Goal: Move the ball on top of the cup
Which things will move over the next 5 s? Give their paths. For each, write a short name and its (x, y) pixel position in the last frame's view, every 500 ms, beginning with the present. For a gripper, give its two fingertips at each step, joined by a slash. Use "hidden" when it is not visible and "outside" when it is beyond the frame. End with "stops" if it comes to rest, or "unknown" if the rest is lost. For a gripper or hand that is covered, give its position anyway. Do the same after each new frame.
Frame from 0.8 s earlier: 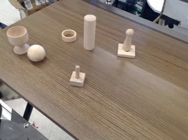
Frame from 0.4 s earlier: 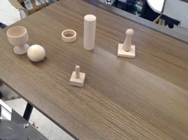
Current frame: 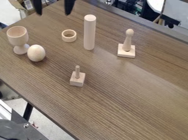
wooden ball: (36, 53) (36, 53) (36, 53) (35, 52) (38, 52) (40, 24) (37, 10) (26, 15) (16, 19) (15, 26) (14, 32)
black robot gripper: (40, 15)/(67, 15) (33, 36)/(59, 35) (26, 56)/(50, 56) (26, 56)/(46, 55) (28, 55)/(48, 54) (30, 28)/(51, 27) (27, 14)/(48, 13) (17, 20)/(37, 18) (7, 24)/(27, 21) (5, 30)/(25, 27) (1, 35)/(25, 32)

